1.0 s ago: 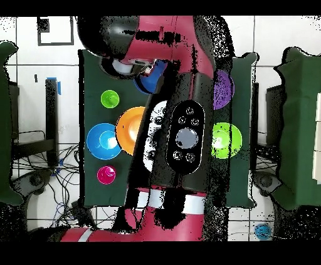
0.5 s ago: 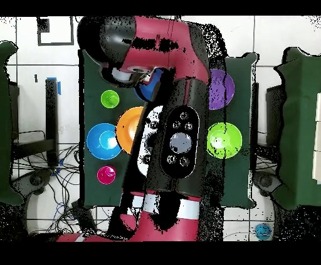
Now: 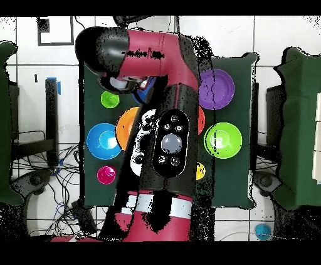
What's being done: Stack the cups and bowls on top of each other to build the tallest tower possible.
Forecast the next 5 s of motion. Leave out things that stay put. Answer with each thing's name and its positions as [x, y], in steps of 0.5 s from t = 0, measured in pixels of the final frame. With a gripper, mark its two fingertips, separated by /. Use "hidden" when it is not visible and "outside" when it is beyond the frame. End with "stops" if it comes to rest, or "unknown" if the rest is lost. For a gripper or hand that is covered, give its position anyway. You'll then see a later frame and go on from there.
dark blue bowl: [151, 86] [153, 85] [155, 84] [156, 87] [156, 92] hidden hidden hidden hidden hidden hidden
gripper: [138, 83]/[138, 83] [139, 82]/[139, 82] [141, 80]/[141, 80] [143, 86]/[143, 86] [143, 92]/[143, 92] [140, 98]/[140, 98] [134, 108]/[134, 108] [134, 112]/[134, 112] [136, 112]/[136, 112] stops

